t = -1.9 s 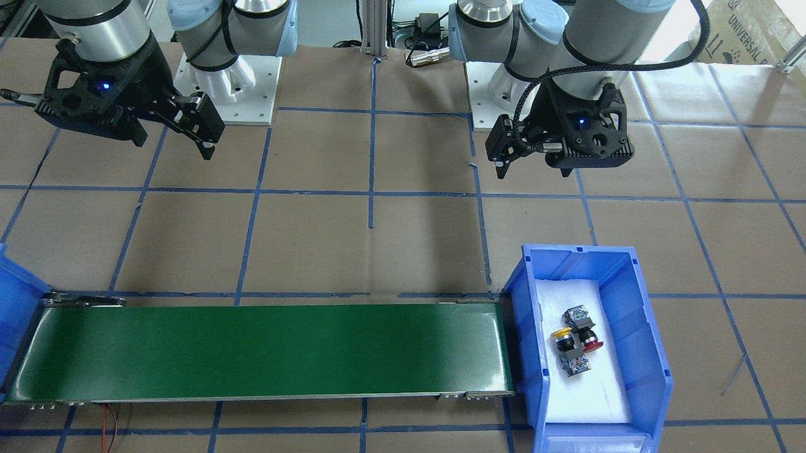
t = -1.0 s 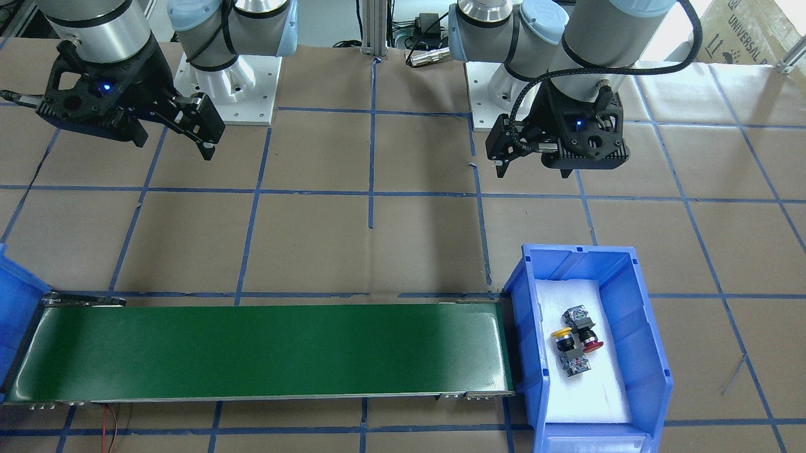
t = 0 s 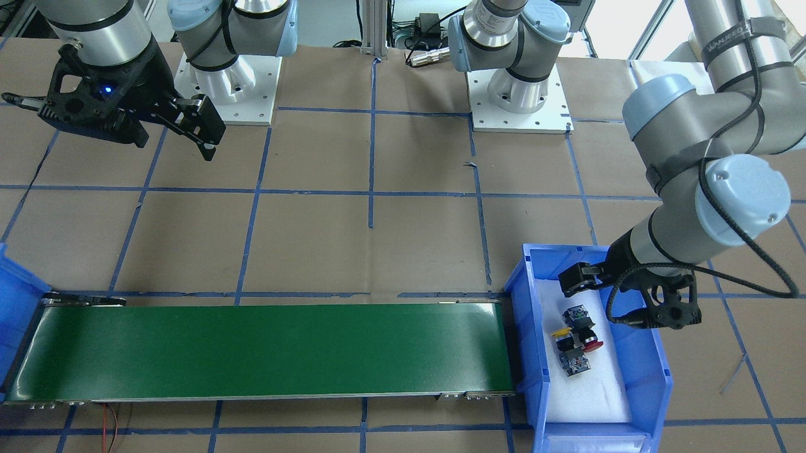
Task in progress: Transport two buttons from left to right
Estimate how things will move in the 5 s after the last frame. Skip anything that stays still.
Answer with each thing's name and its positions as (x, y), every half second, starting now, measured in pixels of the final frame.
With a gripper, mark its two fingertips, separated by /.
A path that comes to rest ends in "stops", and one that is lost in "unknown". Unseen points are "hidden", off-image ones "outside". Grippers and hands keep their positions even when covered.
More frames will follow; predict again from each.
robot's left gripper: (616, 285)/(566, 290) (608, 327)/(562, 332) (604, 339)/(558, 344) (600, 340)/(556, 345) (589, 342)/(560, 345) (581, 343)/(553, 346) (576, 347)/(548, 349) (574, 350)/(546, 352) (576, 349)/(544, 351) (584, 348)/(543, 351) (596, 336)/(550, 340)

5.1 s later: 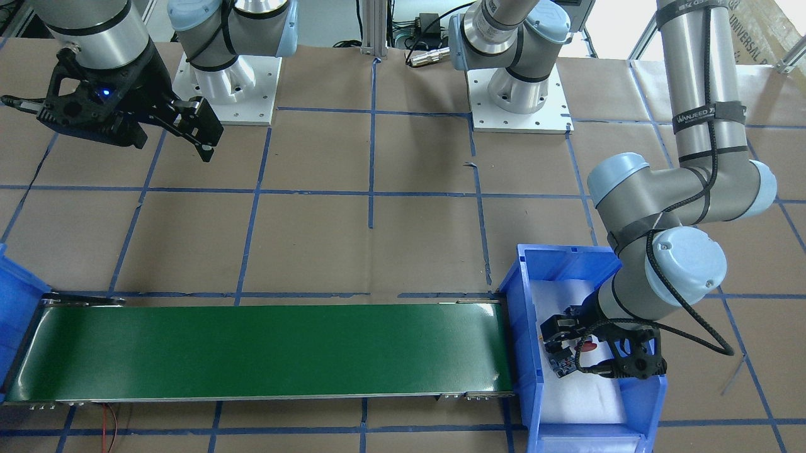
red push button: (581, 331) (580, 330) (579, 329) (579, 329) (582, 331) (585, 323) (588, 308) hidden hidden hidden hidden
robot's left gripper: (596, 333)/(552, 336) (603, 324)/(560, 324) (599, 323)/(560, 318) (601, 323)/(561, 317) (599, 325)/(561, 320) (594, 325)/(570, 322) (597, 303)/(573, 301) (540, 298)/(516, 298) (470, 340)/(446, 338) (474, 338)/(439, 334) (528, 300)/(471, 296)

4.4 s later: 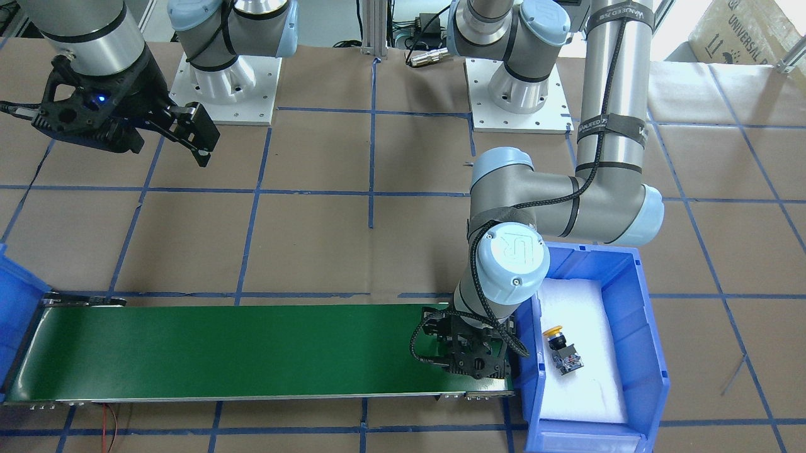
red push button: hidden hidden (437, 344) (433, 344) (426, 344) (419, 344) (411, 344) (404, 344) (396, 344) (389, 344) (381, 344)
yellow push button: (563, 351) (563, 351) (563, 351) (565, 351) (568, 351) (571, 351) (576, 346) (582, 340) (574, 336) (533, 338) (492, 341)
robot's left gripper: (471, 339)/(442, 335) (513, 304)/(457, 298) (607, 308)/(552, 312) (609, 333)/(563, 340) (608, 340)/(567, 349) (603, 344)/(563, 353) (593, 346)/(555, 353) (578, 347)/(560, 350) (602, 315)/(582, 317) (547, 294)/(524, 292) (480, 348)/(457, 344)

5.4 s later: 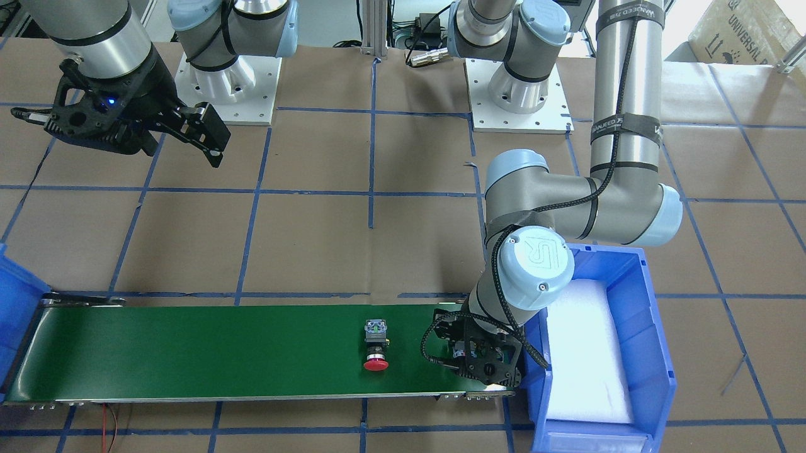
red push button: (375, 345) (368, 345) (360, 345) (353, 345) (345, 345) (338, 345) (330, 346) (322, 346) (313, 346) (304, 346) (296, 346)
yellow push button: (460, 344) (454, 344) (448, 344) (441, 344) (433, 344) (426, 344) (419, 344) (411, 344) (403, 344) (395, 344) (387, 344)
robot's left gripper: (475, 345)/(453, 340) (495, 337)/(447, 328) (561, 307)/(502, 302) (560, 217)/(499, 211) (559, 188)/(498, 183) (560, 166)/(500, 161) (561, 157)/(502, 153) stops

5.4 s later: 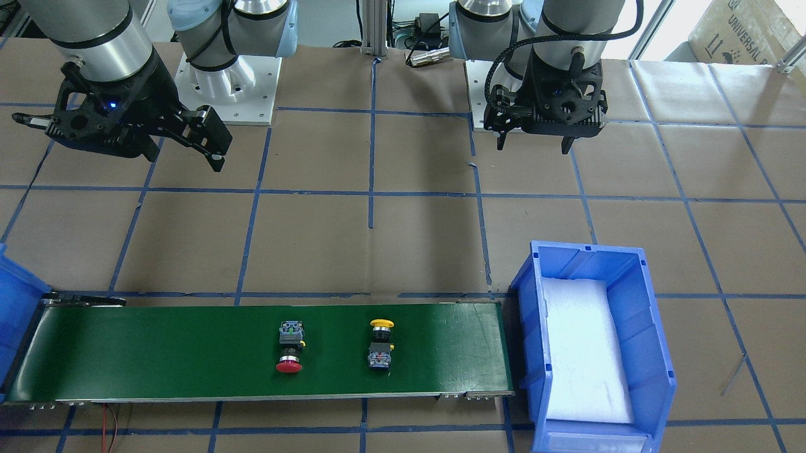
red push button: (290, 346) (283, 346) (277, 346) (269, 346) (259, 347) (250, 347) (242, 347) (234, 347) (226, 347) (216, 349) (204, 352)
yellow push button: (380, 345) (373, 345) (366, 345) (358, 345) (350, 345) (341, 345) (333, 345) (325, 345) (318, 346) (310, 346) (300, 346)
robot's right gripper: (218, 166)/(158, 157) (210, 198)/(150, 190) (210, 257)/(152, 249) (213, 307)/(159, 300) (223, 317)/(171, 310) (235, 321)/(185, 315) (237, 321)/(188, 315) (239, 321)/(190, 315) (247, 321)/(199, 315) (243, 325)/(207, 321) (234, 333)/(205, 330)

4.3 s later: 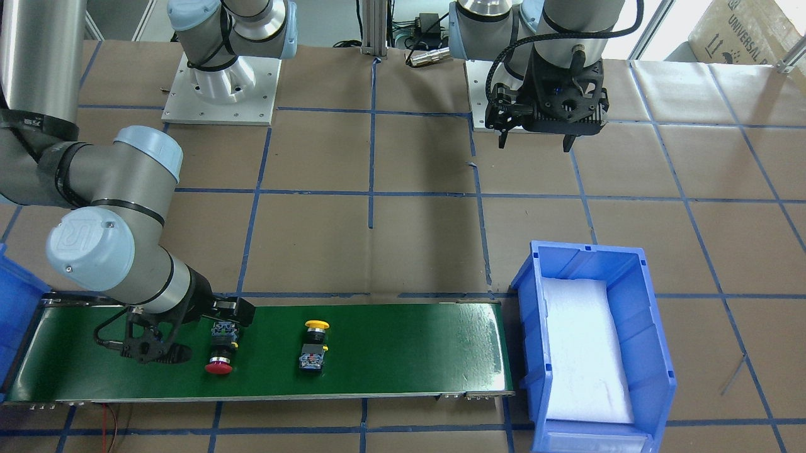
red push button: (222, 347) (210, 351) (198, 354) hidden hidden hidden hidden hidden hidden hidden hidden
yellow push button: (314, 346) (304, 346) (295, 346) (287, 346) (279, 346) (272, 346) (264, 346) (256, 346) (248, 346) (241, 347) (235, 347)
robot's left gripper: (562, 149)/(504, 145) (562, 149)/(504, 145) (562, 149)/(504, 145) (562, 148)/(504, 145) (562, 148)/(504, 145) (562, 148)/(504, 145) (562, 148)/(504, 145) (562, 149)/(503, 145) (562, 166)/(503, 163) (554, 179)/(495, 175) (550, 176)/(491, 171)
robot's right gripper: (248, 322)/(201, 317) (238, 331)/(207, 328) (222, 336)/(200, 334) (182, 346)/(157, 343) (53, 338)/(25, 335) outside outside outside outside outside outside

